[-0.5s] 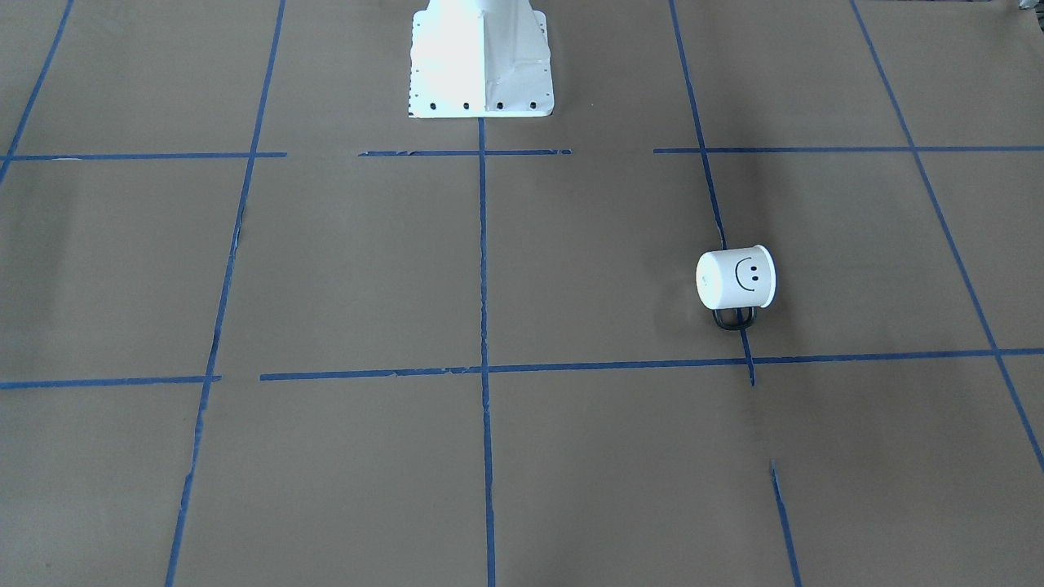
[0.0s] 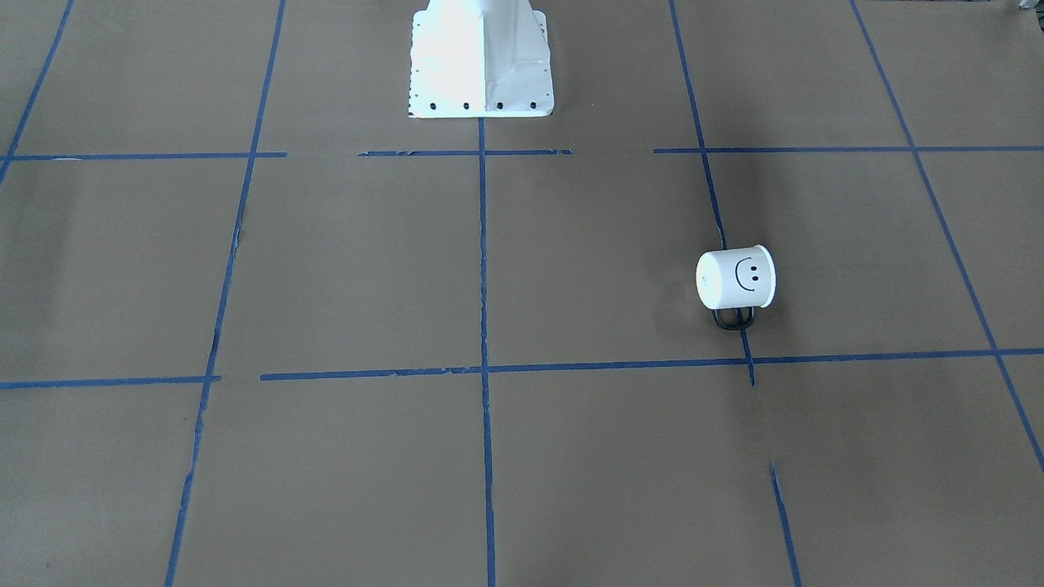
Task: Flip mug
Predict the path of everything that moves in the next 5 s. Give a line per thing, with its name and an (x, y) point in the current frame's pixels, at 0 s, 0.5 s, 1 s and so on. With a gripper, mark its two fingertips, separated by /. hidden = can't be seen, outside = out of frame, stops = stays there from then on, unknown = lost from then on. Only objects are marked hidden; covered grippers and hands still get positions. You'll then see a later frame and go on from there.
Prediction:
white smiley mug: (736, 282) (736, 282) (736, 282) (736, 282) (736, 282) (736, 282) (736, 282) (722, 283) (707, 283) (683, 285) (644, 285)
robot's left gripper: outside outside/(1015, 226) (982, 253)/(926, 238) (915, 258)/(870, 243) (862, 264)/(834, 246) (781, 284)/(767, 266) (754, 288)/(743, 274) (730, 273)/(726, 269) (696, 276)/(696, 275) (671, 280)/(670, 279) (612, 301)/(609, 301)

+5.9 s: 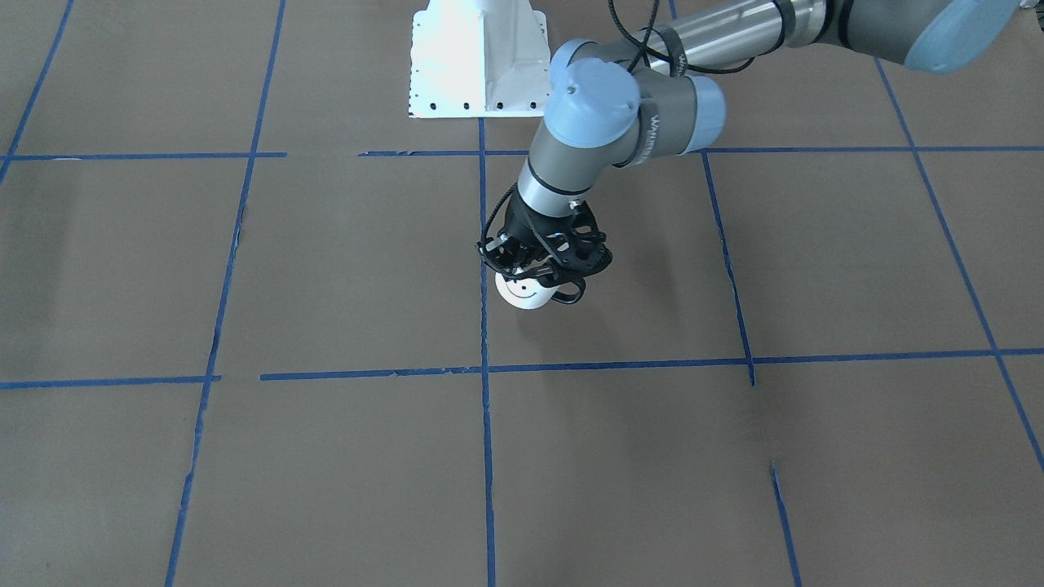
white smiley mug: (530, 274) (509, 264) (491, 256) stops
robot's left gripper: (479, 268)/(475, 270) (472, 264)/(466, 266) (514, 234)/(467, 246) (675, 237)/(612, 238) (908, 246)/(838, 241) outside outside stops

